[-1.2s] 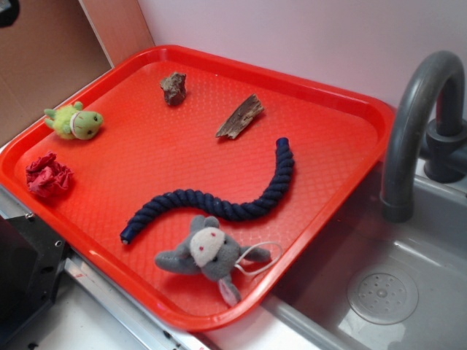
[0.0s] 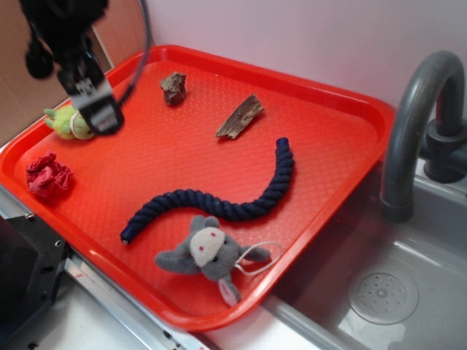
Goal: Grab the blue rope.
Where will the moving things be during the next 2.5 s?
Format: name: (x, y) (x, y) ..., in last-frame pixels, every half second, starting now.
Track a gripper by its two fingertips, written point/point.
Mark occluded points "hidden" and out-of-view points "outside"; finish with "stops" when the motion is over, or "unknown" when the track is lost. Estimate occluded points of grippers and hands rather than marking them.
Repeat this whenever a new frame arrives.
blue rope: (221, 204) (221, 204) (221, 205) (225, 201) (231, 194) (182, 106)
robot's right gripper: (90, 80)/(109, 118) (150, 137)/(163, 175) (181, 181)/(190, 219) (190, 196)/(195, 228) (192, 189)/(196, 206) (128, 71)/(136, 82)

